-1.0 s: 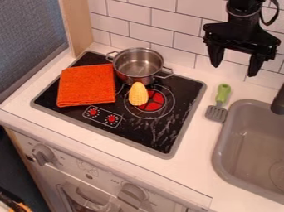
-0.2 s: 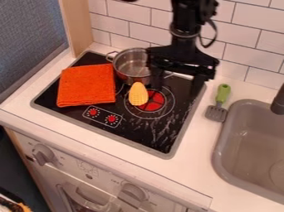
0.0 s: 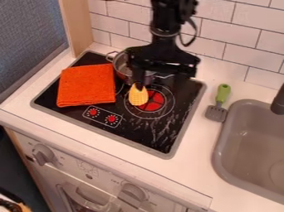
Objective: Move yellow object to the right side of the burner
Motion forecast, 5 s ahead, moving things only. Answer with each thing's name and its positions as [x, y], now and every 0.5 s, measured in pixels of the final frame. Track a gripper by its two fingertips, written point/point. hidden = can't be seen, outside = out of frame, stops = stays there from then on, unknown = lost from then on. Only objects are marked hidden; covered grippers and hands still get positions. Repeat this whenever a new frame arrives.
yellow toy corn: [138, 94] [138, 94] [138, 94] [140, 94] [142, 92] [146, 85] [172, 84] [204, 101] [215, 131] [216, 132] [212, 134]
black robot gripper: [140, 90]/[176, 97] [120, 93]/[157, 98] [119, 100]/[151, 103] [123, 100]/[152, 103] [130, 98]/[154, 100] [133, 91]/[158, 93] [158, 89]/[186, 92] [189, 104]/[218, 112] [200, 132]/[229, 142] [201, 134]/[229, 142] [194, 136]/[229, 147]

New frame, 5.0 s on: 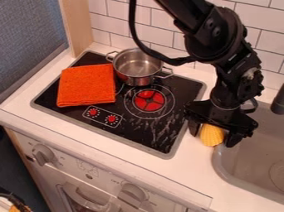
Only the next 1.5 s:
yellow toy corn: [212, 134] [209, 135] [207, 135] [206, 135]
black robot gripper: [194, 136]/[229, 147] [192, 136]/[227, 147] [193, 121]/[231, 132] [194, 107]/[234, 118]

